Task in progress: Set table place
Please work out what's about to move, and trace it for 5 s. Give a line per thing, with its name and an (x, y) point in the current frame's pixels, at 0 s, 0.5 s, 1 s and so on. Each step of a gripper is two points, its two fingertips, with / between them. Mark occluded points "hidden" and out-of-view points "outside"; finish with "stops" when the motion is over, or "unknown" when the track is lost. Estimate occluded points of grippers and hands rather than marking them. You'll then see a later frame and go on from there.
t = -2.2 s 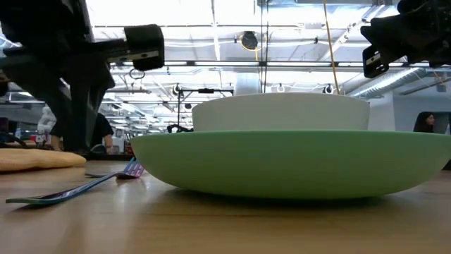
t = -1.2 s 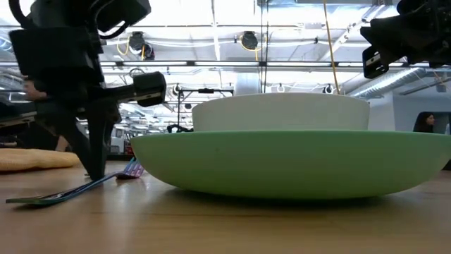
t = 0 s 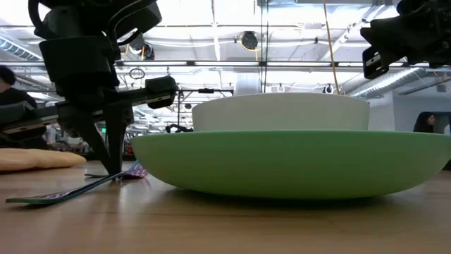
small iridescent fork: (138, 171) (138, 171) (138, 171) (131, 170) (127, 169) stops
robot's left gripper: (126, 178)/(126, 178) (127, 179)/(127, 179) (114, 180)/(114, 180) (107, 112)/(107, 112) outside outside outside (115, 35)/(115, 35) (109, 51)/(109, 51) (112, 71)/(112, 71) (112, 70)/(112, 70)
robot's right gripper: (368, 50)/(361, 55) (368, 51)/(361, 56) (368, 51)/(361, 56) (368, 49)/(361, 54) (367, 52)/(360, 57) (367, 52)/(360, 57) (367, 47)/(360, 52) (366, 43)/(359, 49) (358, 50)/(352, 55) (327, 77)/(325, 81) (271, 56)/(269, 66)

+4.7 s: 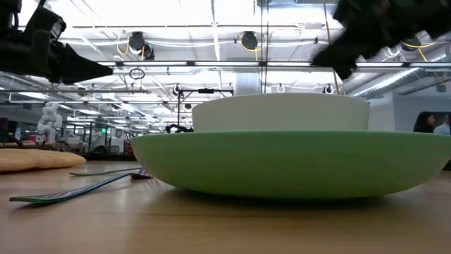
large iridescent fork: (86, 188) (86, 188) (86, 188) (86, 188) (86, 188) (86, 188) (86, 188) (86, 188) (86, 188) (86, 188) (82, 178)
robot's right gripper: (307, 64)/(305, 69) (246, 63)/(246, 76) (199, 78)/(197, 89) (165, 98)/(162, 104) (139, 124)/(136, 124) (125, 113)/(123, 113) (123, 113)/(123, 114) (112, 97)/(116, 103) (115, 117)/(116, 119) (122, 137)/(123, 137) (129, 149)/(128, 147)

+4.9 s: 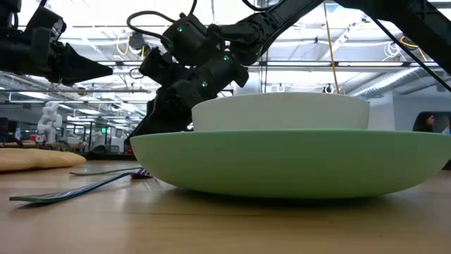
large iridescent fork: (86, 188) (68, 151) (62, 176) stops
small iridescent fork: (127, 169) (127, 169) (127, 169) (127, 169) (127, 169) (127, 168) (126, 166) (125, 159) (132, 117) (135, 136) (141, 166)
robot's right gripper: (129, 148)/(129, 147) (126, 166)/(126, 164) (127, 165)/(127, 163) (133, 167)/(133, 166) (136, 170)/(135, 168) (140, 174)/(140, 172) (139, 172)/(139, 172) (130, 159)/(130, 159) (133, 132)/(133, 132) (153, 61)/(153, 61) (183, 61)/(183, 61)

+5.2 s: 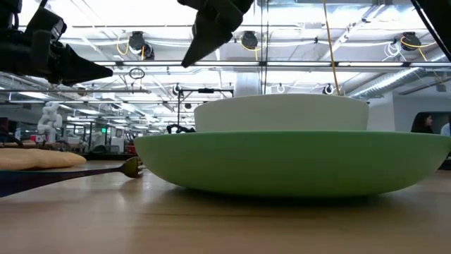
robot's left gripper: (112, 74)/(112, 73) (112, 74)/(112, 73) (112, 74)/(112, 73) (113, 76)/(112, 76) (113, 76)/(113, 76) (113, 76)/(113, 76) (112, 75)/(112, 74) (112, 75)/(112, 74) (113, 75)/(112, 74) (103, 85)/(101, 85) (70, 91)/(65, 89)
robot's right gripper: (185, 71)/(185, 71) (185, 64)/(185, 64) (190, 53)/(190, 53) outside (305, 29)/(305, 29) (319, 75)/(319, 75) (324, 82)/(324, 82) (324, 70)/(324, 70) (329, 54)/(329, 54) stops

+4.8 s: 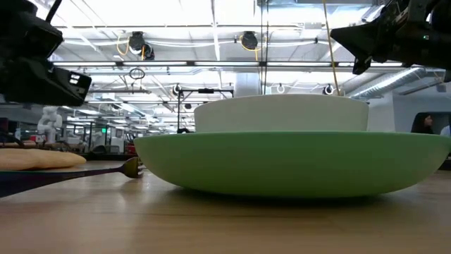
robot's left gripper: (81, 103)/(76, 102) (85, 96)/(82, 92) (83, 90)/(78, 84) (118, 103)/(117, 100) (94, 57)/(92, 50) (103, 105)/(104, 105) (104, 106)/(113, 97) (77, 141)/(98, 125) (70, 145)/(85, 135) (87, 145)/(100, 136) (76, 155)/(93, 147)
robot's right gripper: (331, 51)/(331, 51) (331, 52)/(331, 52) (330, 55)/(330, 55) (330, 56)/(330, 56) (330, 54)/(330, 54) (329, 71)/(329, 71) (329, 78)/(329, 78) (329, 75)/(329, 75) stops

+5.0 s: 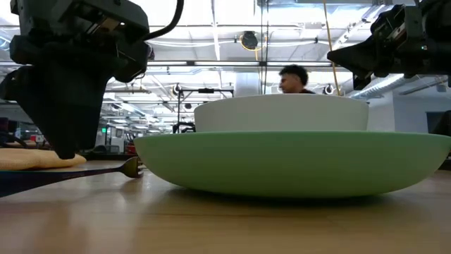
large iridescent fork: (62, 176) (62, 175) (65, 173) (60, 171) (47, 166) (61, 165) (55, 168) (54, 170) stops
white bowl: (281, 133) (281, 133) (281, 133) (281, 133) (284, 132) (298, 132) (310, 133) stops
robot's left gripper: (76, 155)/(93, 147) (60, 194)/(76, 191) (71, 191)/(73, 191) (68, 173)/(68, 173) (14, 177)/(14, 177) (43, 167)/(43, 167) (31, 171)/(31, 171) (25, 172)/(25, 172) (20, 167)/(20, 178) (30, 139)/(28, 157) (99, 23)/(102, 19)

